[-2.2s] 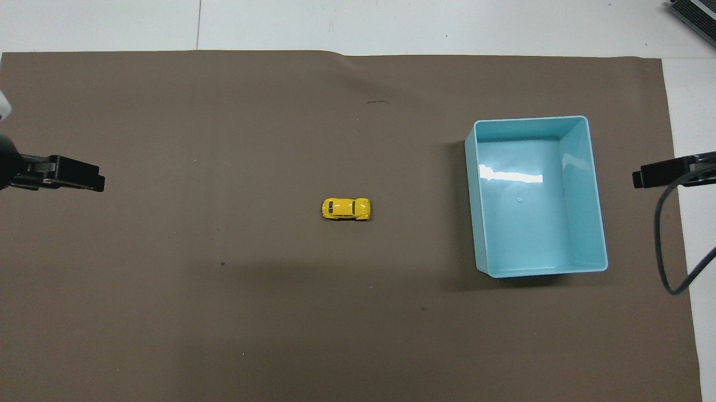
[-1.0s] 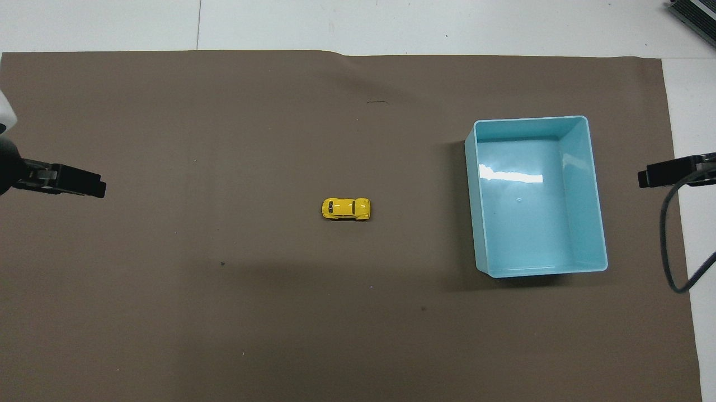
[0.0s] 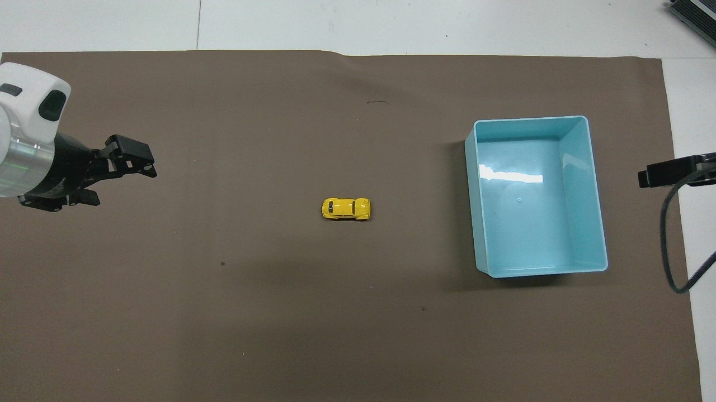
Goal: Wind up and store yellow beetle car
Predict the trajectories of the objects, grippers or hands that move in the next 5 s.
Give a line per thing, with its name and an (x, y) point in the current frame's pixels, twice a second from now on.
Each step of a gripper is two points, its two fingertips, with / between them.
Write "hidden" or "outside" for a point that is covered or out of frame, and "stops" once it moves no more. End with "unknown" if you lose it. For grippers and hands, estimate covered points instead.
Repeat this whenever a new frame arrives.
yellow beetle toy car: (346, 209) (346, 209) (346, 209) (346, 209) (346, 209) (346, 209) (346, 209) (346, 209) (347, 206) (345, 205) (331, 205)
robot's left gripper: (149, 170)/(96, 197) (163, 144)/(138, 198) (212, 145)/(202, 200) (270, 161)/(267, 209) (308, 169)/(310, 213) (325, 180)/(330, 219) (341, 181)/(348, 221) (342, 185)/(348, 223) (342, 196)/(345, 212) (341, 196)/(343, 211) (329, 195)/(331, 211)

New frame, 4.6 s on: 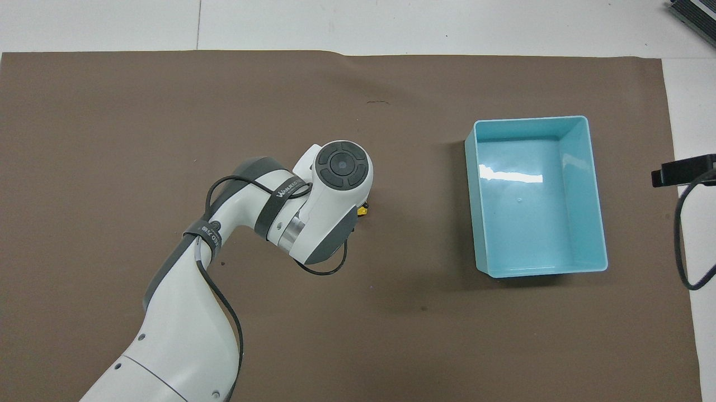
yellow beetle toy car: (343, 205) (329, 205) (314, 205) (299, 205) (318, 205) (392, 203) (443, 200) stops
robot's left gripper: (340, 196)/(342, 212) (326, 195)/(328, 211) (309, 195)/(310, 211) (294, 195)/(295, 211) (284, 185)/(284, 218) (264, 170)/(262, 214) (254, 155)/(248, 199) (226, 130)/(208, 178) (208, 131)/(167, 167) (167, 142)/(114, 164) (119, 160)/(58, 169)
robot's right gripper: outside/(659, 178) outside/(659, 178) outside/(659, 178) outside/(659, 179) outside/(658, 180) outside/(655, 180) (715, 178)/(652, 183) (692, 176)/(631, 190) (636, 170)/(584, 205) (608, 148)/(578, 205) (575, 135)/(570, 199)

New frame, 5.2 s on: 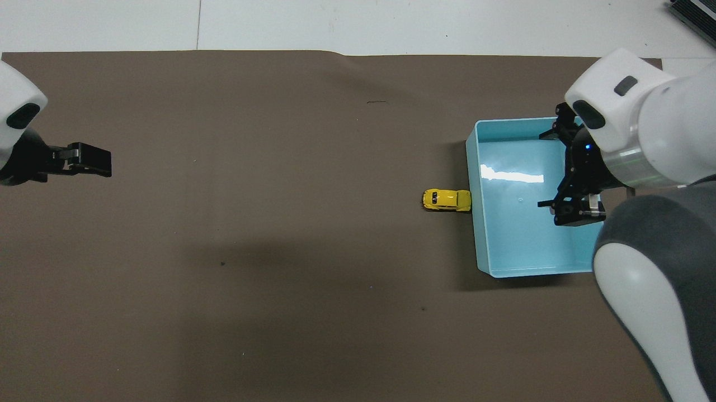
robot's left gripper: (103, 169)/(41, 174) (73, 188)/(6, 187) (65, 191)/outside (63, 192)/outside (63, 191)/outside (63, 192)/outside (64, 196)/outside (66, 199)/outside stops
robot's right gripper: (545, 140)/(545, 201) (500, 146)/(504, 199) (479, 141)/(482, 191) (472, 144)/(477, 192) (466, 150)/(471, 197) (462, 157)/(466, 202) (457, 162)/(461, 205) (444, 165)/(449, 206) (442, 169)/(447, 209) (444, 177)/(449, 215) (445, 179)/(450, 217)

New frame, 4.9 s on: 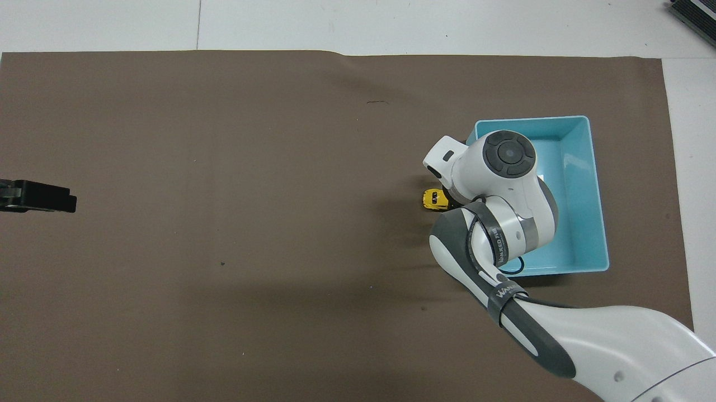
yellow beetle toy car: (446, 200) (446, 200) (446, 203) (444, 201) (440, 190) (446, 180) (465, 174) (499, 172) (529, 184) (540, 195) (540, 201)
robot's right gripper: (445, 178)/(450, 216) (444, 182)/(448, 219) (444, 191)/(446, 213) (441, 192)/(443, 210) (435, 179)/(436, 198) (441, 169)/(442, 189) (459, 163)/(460, 184) (493, 162)/(495, 182) (525, 174)/(527, 194) (537, 186)/(539, 205) (536, 190)/(538, 210)

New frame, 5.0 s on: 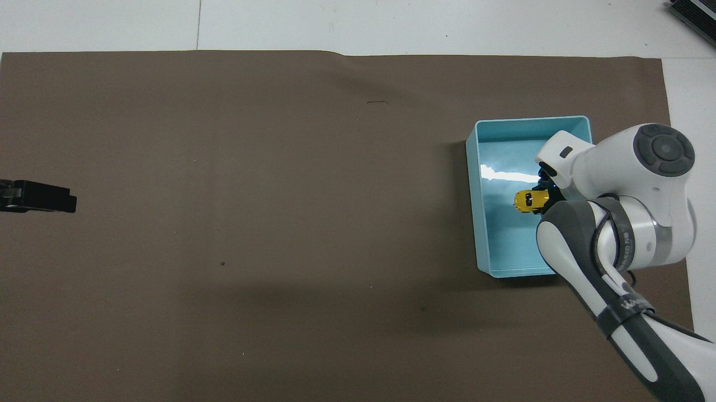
yellow beetle toy car: (540, 201) (531, 208) stops
robot's right gripper: (536, 190)/(538, 210) (528, 198)/(529, 217) (523, 202)/(525, 220) (523, 202)/(525, 220) (523, 196)/(526, 227) (524, 190)/(528, 228) (529, 181)/(533, 220) (540, 169)/(544, 210) (551, 164)/(555, 206) (558, 155)/(561, 199) (566, 145)/(569, 192)

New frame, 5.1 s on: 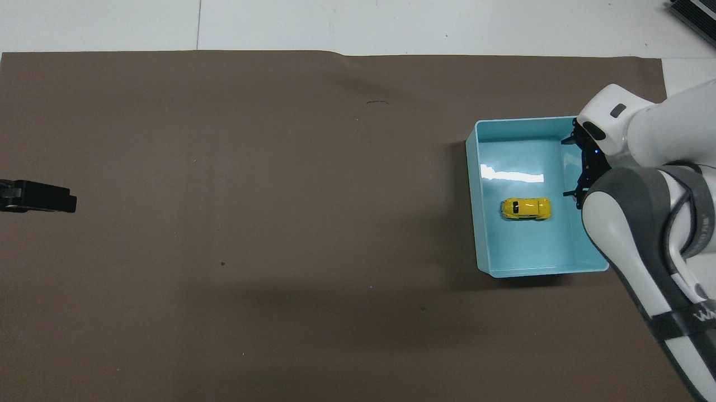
robot's right gripper: (566, 144)/(568, 192) (577, 143)/(578, 193) (613, 148)/(610, 201) (621, 152)/(610, 206) (644, 152)/(619, 203) (663, 166)/(623, 208) (692, 179)/(640, 204) (696, 193)/(636, 200) (711, 193)/(646, 196) (701, 194)/(636, 194) (701, 194)/(635, 194)

